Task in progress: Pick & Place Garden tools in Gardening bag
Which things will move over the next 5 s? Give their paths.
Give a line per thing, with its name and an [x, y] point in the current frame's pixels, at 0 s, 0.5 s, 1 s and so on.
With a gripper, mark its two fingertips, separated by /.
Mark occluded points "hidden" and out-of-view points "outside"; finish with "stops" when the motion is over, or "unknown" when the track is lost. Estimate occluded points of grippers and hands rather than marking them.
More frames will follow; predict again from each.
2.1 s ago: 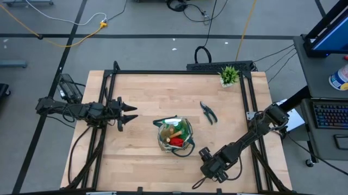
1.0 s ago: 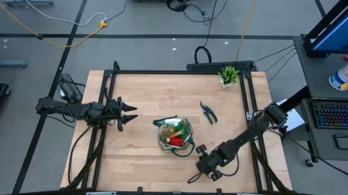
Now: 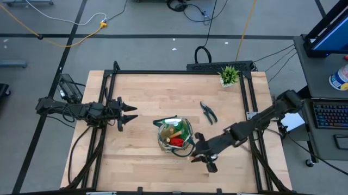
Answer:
wooden-handled garden tool: [194, 155] [193, 155] [191, 150] [189, 142] [187, 134] [182, 116] [170, 110] [164, 116] [163, 121] [163, 124] [164, 128]
robot's right gripper: [191, 161]/[190, 159] [192, 165]/[190, 162] [198, 162]/[195, 159] [211, 167]/[209, 164] [187, 135]/[187, 131] [180, 109]/[181, 106] [167, 103]/[169, 101] [158, 110]/[160, 108] [156, 116]/[157, 114] [157, 118]/[159, 116] [155, 118]/[157, 115]

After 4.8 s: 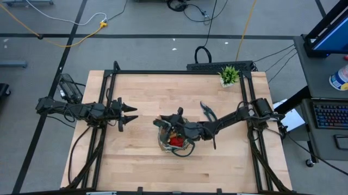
wooden-handled garden tool: [163, 125] [166, 131] stops
robot's right gripper: [156, 118]/[158, 116] [155, 119]/[158, 115] [156, 114]/[159, 109] [179, 102]/[182, 98] [200, 109]/[203, 106] [205, 114]/[209, 114] [207, 117]/[211, 118] [209, 116]/[212, 118] [209, 111]/[211, 114] [208, 111]/[212, 113] [205, 116]/[209, 115]

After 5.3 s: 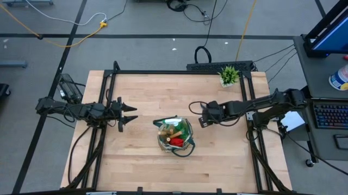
green pruning shears: [208, 113] [208, 113] [208, 113] [210, 111] [209, 104] [200, 89] [189, 77] [181, 73] [176, 78] [171, 87] [169, 92]
robot's left gripper: [137, 109]/[138, 117] [137, 109]/[138, 116] [137, 109]/[138, 116] [137, 110]/[138, 116] [137, 108]/[137, 113] [135, 104]/[134, 108] [135, 103]/[132, 107] [134, 103]/[132, 105] [131, 97]/[128, 98] [138, 94]/[136, 96] [148, 92]/[150, 97]
robot's right gripper: [208, 119]/[212, 118] [209, 121]/[213, 120] [212, 123]/[215, 121] [214, 122]/[215, 122] [216, 115]/[217, 115] [207, 96]/[208, 95] [194, 81]/[195, 80] [191, 70]/[192, 69] [185, 73]/[185, 73] [178, 80]/[178, 80] [176, 85]/[175, 85]

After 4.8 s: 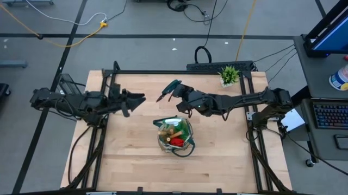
green pruning shears: [169, 90] [168, 95] [168, 95] [167, 97] [166, 99] [165, 98] [165, 98] [163, 97] [160, 97] [162, 98] [163, 101]
robot's left gripper: [145, 94]/[145, 98] [156, 92]/[159, 97] [167, 91]/[170, 97] [166, 89]/[169, 96] [167, 91]/[170, 98] [168, 94]/[169, 96] [168, 95]/[169, 97] [166, 96]/[166, 98] [162, 97]/[162, 99] [164, 97]/[165, 100] [164, 100]/[164, 103]
robot's right gripper: [176, 83]/[175, 83] [175, 88]/[174, 88] [174, 88]/[174, 88] [174, 90]/[173, 90] [172, 93]/[171, 93] [171, 93]/[170, 93] [171, 94]/[170, 93] [173, 92]/[172, 91] [179, 83]/[178, 81] [185, 77]/[186, 75] [191, 84]/[192, 81]

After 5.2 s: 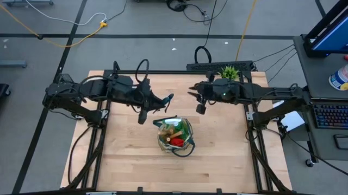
green pruning shears: [164, 103] [166, 108] [168, 111] [172, 112] [175, 112] [176, 112] [178, 112] stops
robot's left gripper: [165, 102]/[165, 104] [167, 108]/[166, 110] [167, 109]/[166, 112] [173, 112]/[172, 114] [177, 113]/[176, 116] [177, 111]/[177, 113] [178, 108]/[177, 110] [182, 111]/[181, 113] [182, 111]/[181, 113] [182, 111]/[181, 113] [178, 102]/[176, 108]
robot's right gripper: [188, 92]/[189, 89] [182, 103]/[182, 100] [182, 106]/[181, 100] [182, 107]/[179, 96] [182, 109]/[179, 97] [183, 110]/[179, 99] [183, 111]/[180, 100] [183, 110]/[180, 99] [182, 107]/[180, 101] stops

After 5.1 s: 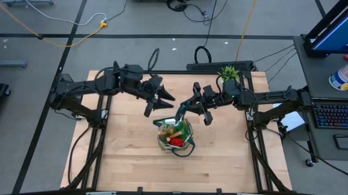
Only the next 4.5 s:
green pruning shears: [181, 112] [183, 115] [183, 120] [179, 121] [171, 123] [168, 123] [167, 124] [168, 126] [169, 127] [169, 129]
robot's left gripper: [175, 100]/[174, 106] [157, 92]/[158, 98] [150, 99]/[150, 105] [144, 104]/[144, 109] [142, 106]/[142, 111] [142, 109]/[142, 114] stops
robot's right gripper: [181, 107]/[181, 104] [180, 110]/[180, 108] [181, 112]/[181, 110] [177, 114]/[177, 113] [166, 117]/[166, 116] [162, 113]/[163, 112] [165, 115]/[166, 114] [164, 118]/[165, 117] [166, 119]/[167, 118] [165, 124]/[166, 123]

